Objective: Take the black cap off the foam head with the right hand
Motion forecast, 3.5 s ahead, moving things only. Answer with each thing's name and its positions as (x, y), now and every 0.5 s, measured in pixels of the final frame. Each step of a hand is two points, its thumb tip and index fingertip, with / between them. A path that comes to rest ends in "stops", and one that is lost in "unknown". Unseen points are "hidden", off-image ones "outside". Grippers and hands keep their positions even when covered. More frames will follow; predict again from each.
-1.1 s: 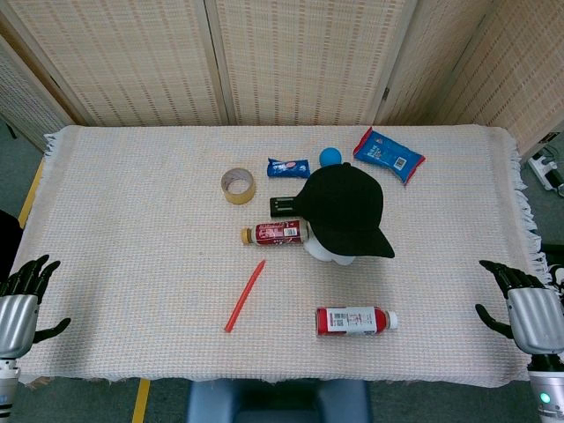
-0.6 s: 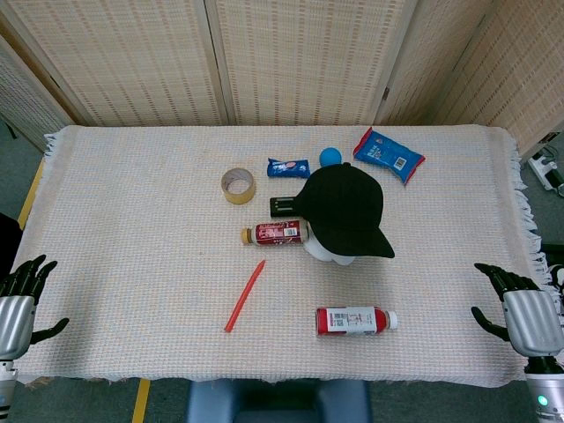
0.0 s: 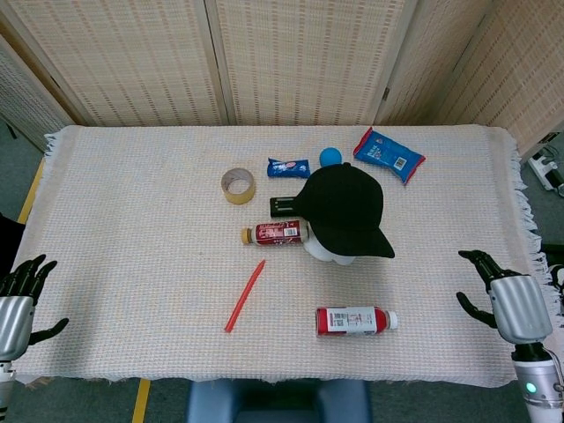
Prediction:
black cap: (345, 209) (345, 209) (344, 208) (346, 202) (361, 180) (402, 153) (424, 206) (406, 227)
right robot hand: (458, 293)/(458, 252) (407, 271)/(403, 232) (369, 258)/(373, 226) (368, 244)/(372, 219) (382, 218)/(388, 197) (417, 193)/(423, 172) (442, 236)/(444, 219) (418, 262)/(412, 243)

